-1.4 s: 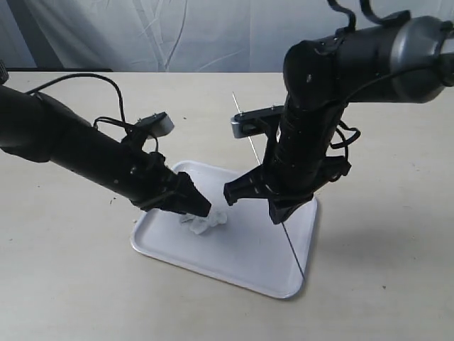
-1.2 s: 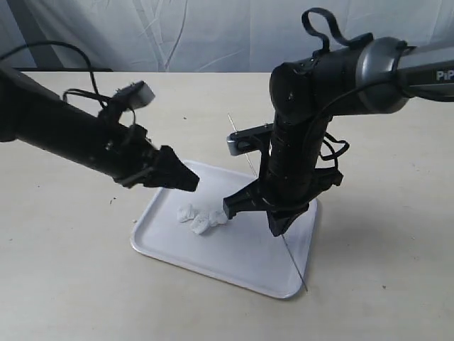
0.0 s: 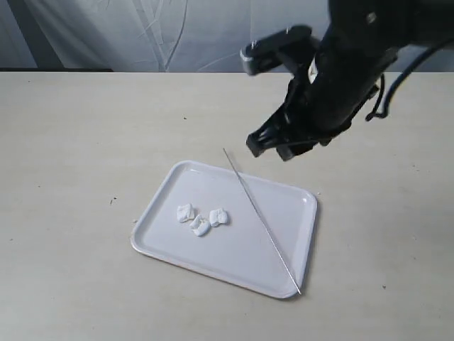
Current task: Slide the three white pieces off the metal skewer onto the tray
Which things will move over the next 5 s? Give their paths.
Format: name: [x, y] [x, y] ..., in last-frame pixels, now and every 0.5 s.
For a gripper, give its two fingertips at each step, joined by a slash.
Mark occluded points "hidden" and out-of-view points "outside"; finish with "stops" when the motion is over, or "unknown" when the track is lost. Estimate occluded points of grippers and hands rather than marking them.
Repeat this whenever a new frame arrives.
robot's right gripper: [280, 158]/[304, 145] [382, 163]/[412, 142] outside outside outside outside outside outside outside outside outside

